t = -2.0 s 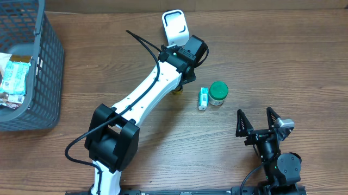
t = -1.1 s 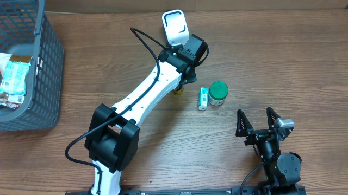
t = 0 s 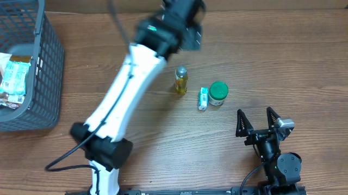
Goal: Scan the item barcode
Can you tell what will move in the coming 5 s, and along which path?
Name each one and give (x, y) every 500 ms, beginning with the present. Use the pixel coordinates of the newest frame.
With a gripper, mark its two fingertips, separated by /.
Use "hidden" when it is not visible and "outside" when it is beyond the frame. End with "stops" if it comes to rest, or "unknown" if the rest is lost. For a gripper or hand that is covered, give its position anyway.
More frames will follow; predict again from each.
teal packet: (15, 77) (15, 77) (15, 77) (15, 77) (16, 79) (17, 78) (19, 75) (35, 69) (76, 62) (117, 56) (137, 75)
brown and cream snack bag: (11, 81) (11, 81) (11, 81) (11, 81) (11, 81) (12, 81) (13, 79) (31, 73) (74, 67) (116, 61) (136, 80)
robot's left gripper: (154, 30)/(185, 30) (22, 13)/(62, 5) outside outside/(13, 71) outside/(29, 80) (5, 90)/(33, 84) (17, 91)/(22, 90) (13, 59)/(19, 56) outside/(8, 25) (109, 60)/(115, 59) (130, 88)/(136, 87)

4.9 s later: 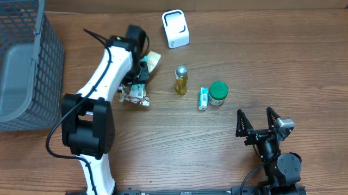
teal packet: (139, 73) (130, 84) (129, 84) (129, 84) (128, 84) (128, 84) (125, 81) (132, 80) (155, 89) (158, 94) (158, 94)
brown and cream snack bag: (138, 78) (129, 90) (127, 90) stops
robot's left gripper: (133, 84)/(138, 82) (119, 95)/(134, 92) (122, 87)/(142, 85) (114, 86)/(138, 84) (109, 88)/(129, 78) (119, 88)/(132, 81) (122, 91)/(127, 88) (121, 77)/(122, 76) (155, 93)/(155, 93) (146, 91)/(154, 87) (160, 89)/(161, 89)

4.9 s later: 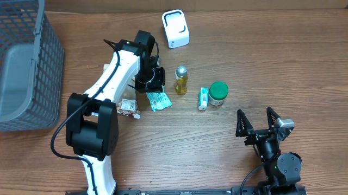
robot's left gripper: (161, 91)/(161, 91) (161, 86)/(161, 86) (158, 85)/(158, 85) (156, 88)/(156, 88) (157, 104)/(157, 104) (155, 95)/(155, 95) (160, 85)/(160, 85) (164, 93)/(164, 93) (116, 81)/(117, 81) (89, 88)/(115, 78) (89, 88)/(115, 78)

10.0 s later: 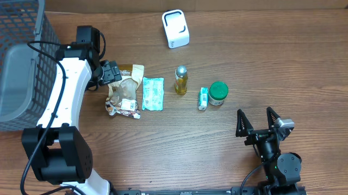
robot's right gripper: (241, 111)/(267, 108) (240, 114)/(267, 107) (262, 120)/(297, 110) (251, 99)/(283, 93) (231, 77)/(259, 74) (204, 62)/(230, 62) (210, 32)/(241, 28) (193, 45)/(219, 43) (187, 50)/(216, 47) (185, 47)/(214, 44) (183, 55)/(209, 53)

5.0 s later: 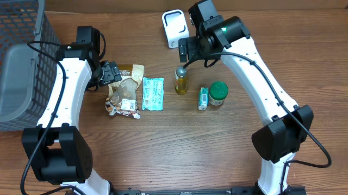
yellow bottle with silver cap: (181, 80) (181, 80) (181, 80) (181, 80) (181, 80) (184, 80) (185, 80) (185, 81) (185, 82) (196, 83) (190, 89)
robot's right gripper: (183, 55)/(209, 53) (168, 64)/(194, 60) (171, 74)/(194, 69) (173, 74)/(191, 71) (177, 76)/(190, 73) (181, 76)/(190, 73) (179, 76)/(196, 69) (182, 78)/(193, 72) (184, 75)/(193, 72) (210, 72)/(216, 73) (202, 80)/(206, 81)

